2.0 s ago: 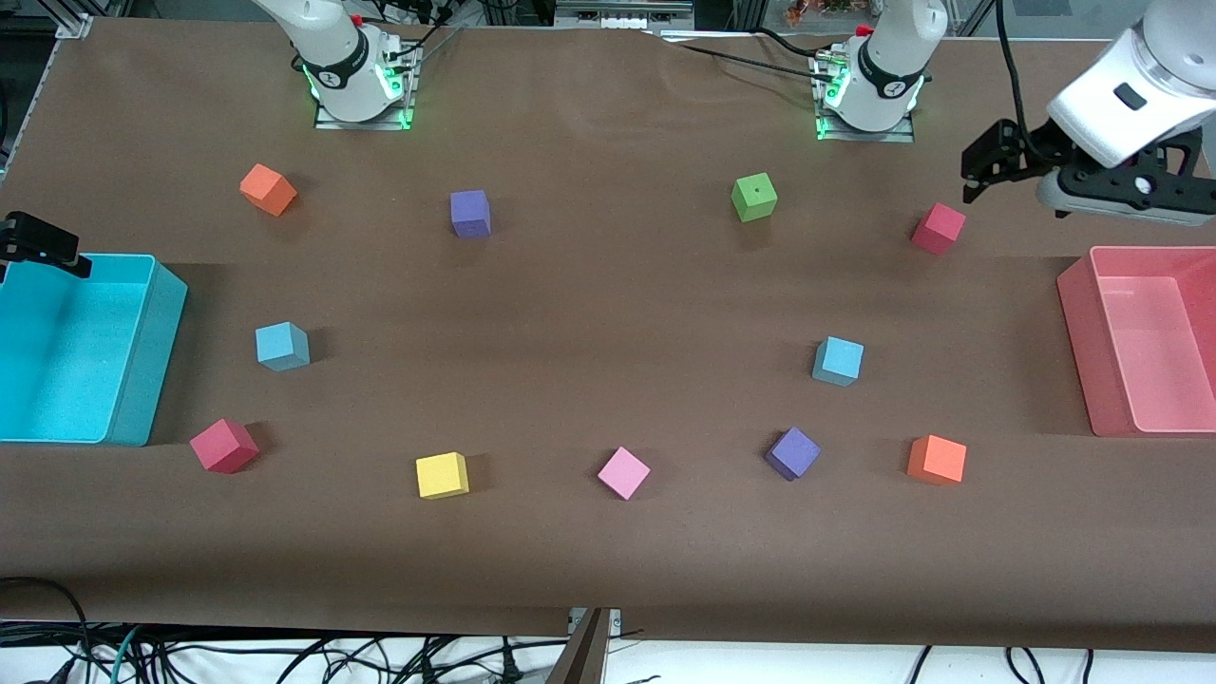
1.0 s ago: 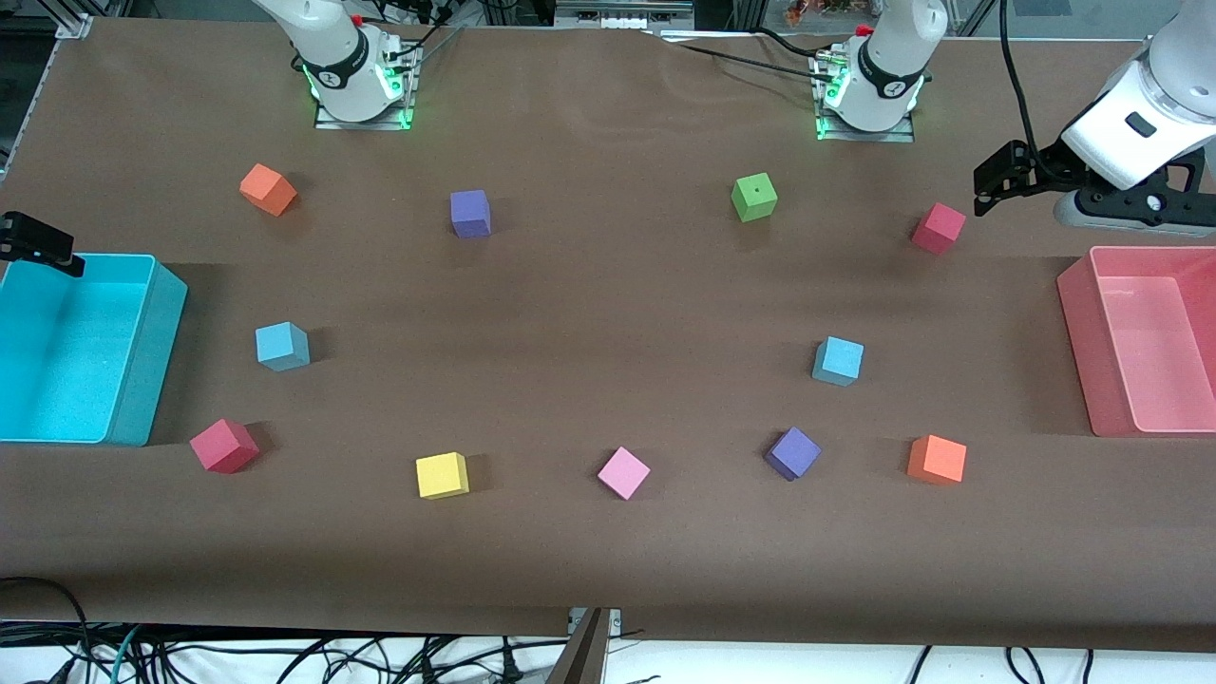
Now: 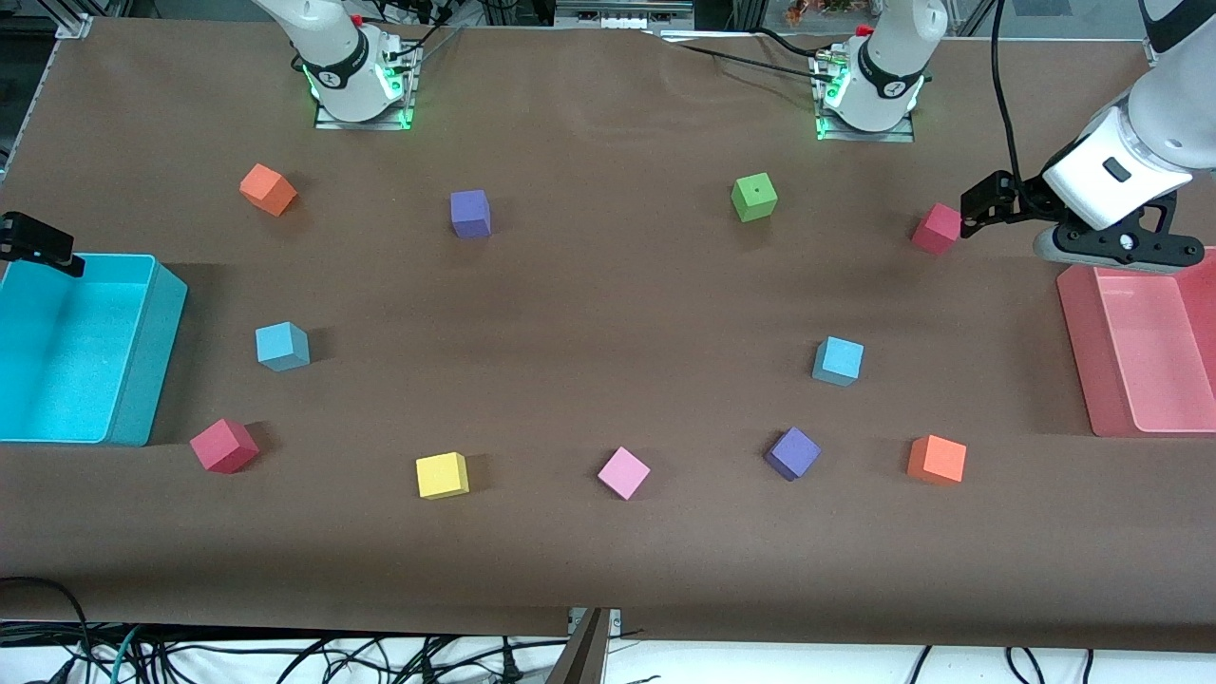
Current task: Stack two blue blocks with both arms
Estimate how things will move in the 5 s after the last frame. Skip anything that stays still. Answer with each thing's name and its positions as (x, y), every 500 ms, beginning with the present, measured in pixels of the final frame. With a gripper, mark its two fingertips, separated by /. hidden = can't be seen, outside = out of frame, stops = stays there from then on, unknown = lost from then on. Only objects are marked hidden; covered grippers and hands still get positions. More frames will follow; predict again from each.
robot's right gripper: outside/(78, 269) outside/(78, 269) outside/(78, 269) outside/(78, 269) outside/(81, 271) (30, 289)/(106, 286) (108, 327)/(174, 322) (179, 354)/(237, 348) (222, 352)/(275, 345) (244, 354)/(295, 345) (251, 359)/(298, 348)

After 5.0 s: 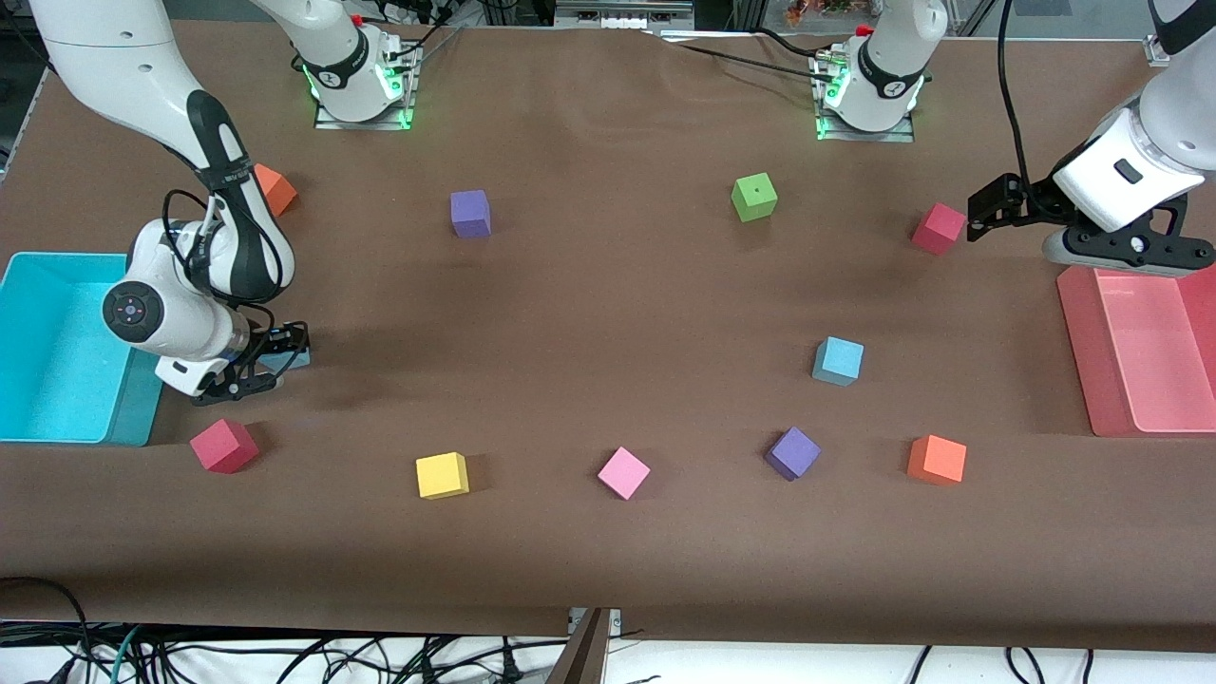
light blue block: (283, 346) (285, 353) (345, 366) (454, 352) (547, 337) (604, 319) (620, 312) stops
robot's right gripper: (251, 359)/(298, 348) (264, 364)/(294, 356) (323, 374)/(353, 368) (438, 353)/(469, 351) (532, 331)/(562, 334) (586, 319)/(614, 324) (605, 314)/(632, 317) (598, 313)/(645, 318) (580, 314)/(634, 313) (491, 324)/(546, 305) (481, 343)/(529, 316)

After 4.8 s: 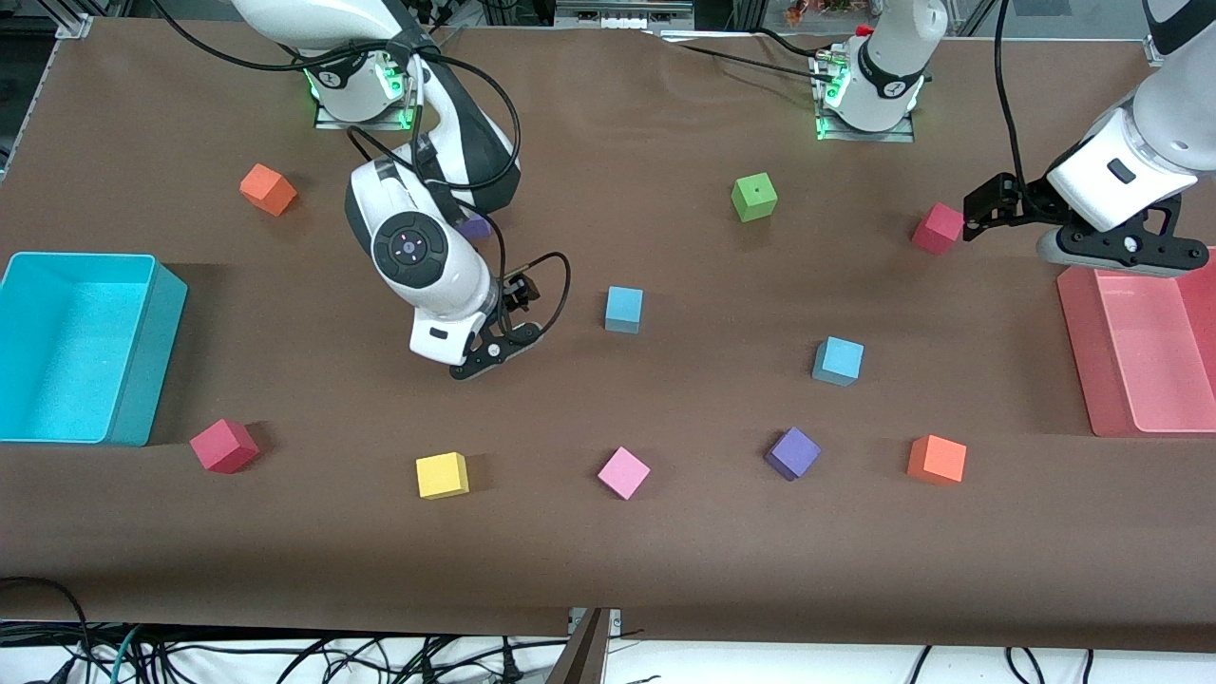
robot's left gripper: (968, 234)/(1043, 244) (967, 234)/(1043, 244) (967, 233)/(1043, 244) (964, 242)/(1037, 252) (946, 243)/(1016, 253) (918, 276)/(982, 286) (876, 325)/(933, 334) (842, 341)/(895, 349) (825, 347)/(875, 355) (810, 349)/(859, 358) (816, 350)/(865, 360)
robot's right gripper: (470, 335)/(521, 308) (509, 350)/(553, 322) (530, 336)/(571, 306) (533, 327)/(571, 296) (554, 325)/(590, 293) (565, 320)/(600, 288) (572, 318)/(603, 283) (571, 328)/(599, 292) stops

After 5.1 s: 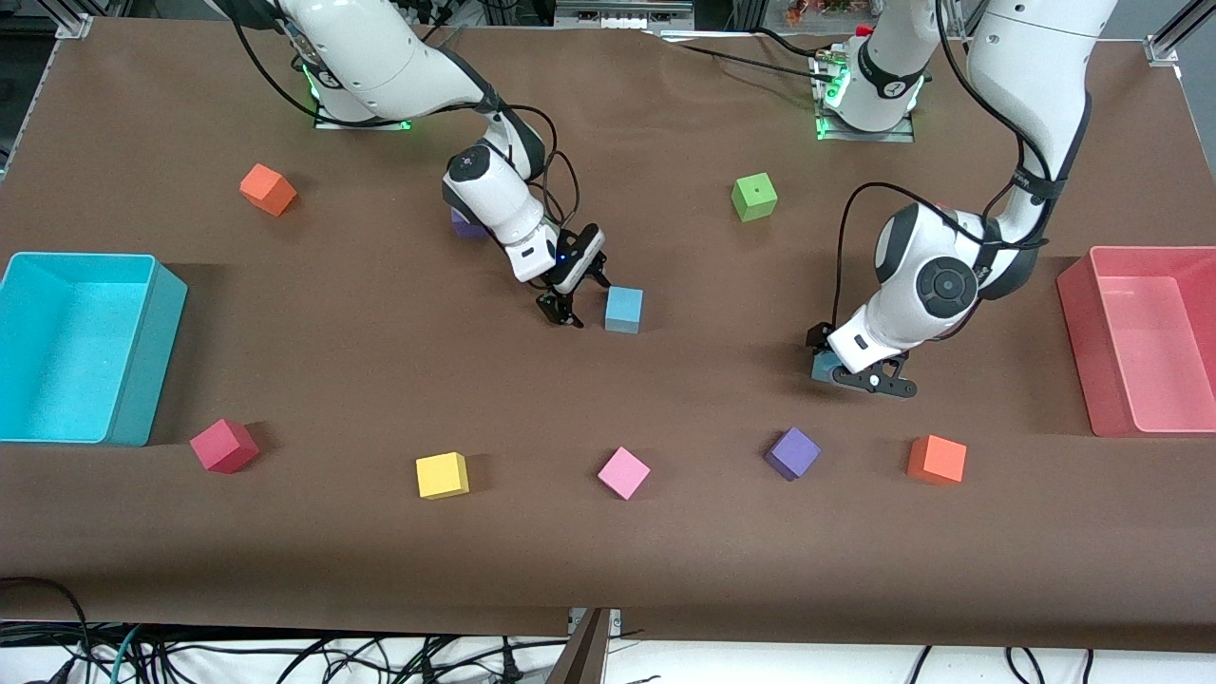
light blue block: (838, 361) (839, 362) (833, 357) (817, 342) hidden hidden hidden hidden hidden hidden hidden
robot's left gripper: (816, 350)/(865, 360) (821, 358)/(854, 365) (823, 353)/(855, 360) (792, 329)/(827, 337) (725, 306)/(760, 312) (658, 296)/(691, 300) (627, 296)/(658, 301) (619, 294)/(650, 300) (614, 293)/(644, 298) (611, 291)/(641, 297) (602, 289)/(652, 298)

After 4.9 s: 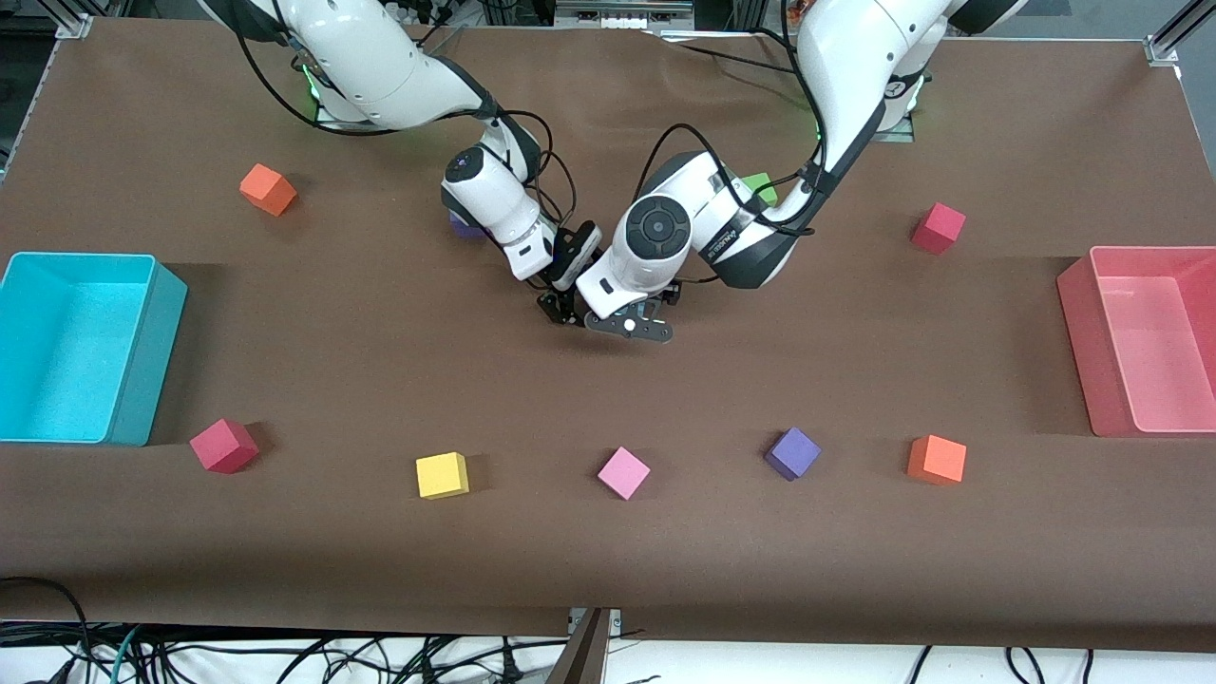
robot's left gripper: (603, 289)/(650, 298) (598, 290)/(649, 299) (622, 287)/(679, 295) (726, 319)/(789, 315) (848, 344)/(914, 341) (991, 283)/(1070, 290) (1001, 242)/(1081, 247) (993, 240)/(1072, 246) (993, 236)/(1072, 242) (990, 229)/(1068, 235) (987, 226)/(1066, 233)
robot's right gripper: (583, 326)/(606, 288) (583, 326)/(606, 288) (582, 326)/(606, 288) (583, 326)/(606, 289) (584, 328)/(606, 290) (567, 332)/(589, 293) (543, 323)/(567, 282) (476, 333)/(514, 290) (341, 393)/(396, 357) (193, 400)/(263, 375) (13, 344)/(104, 332)

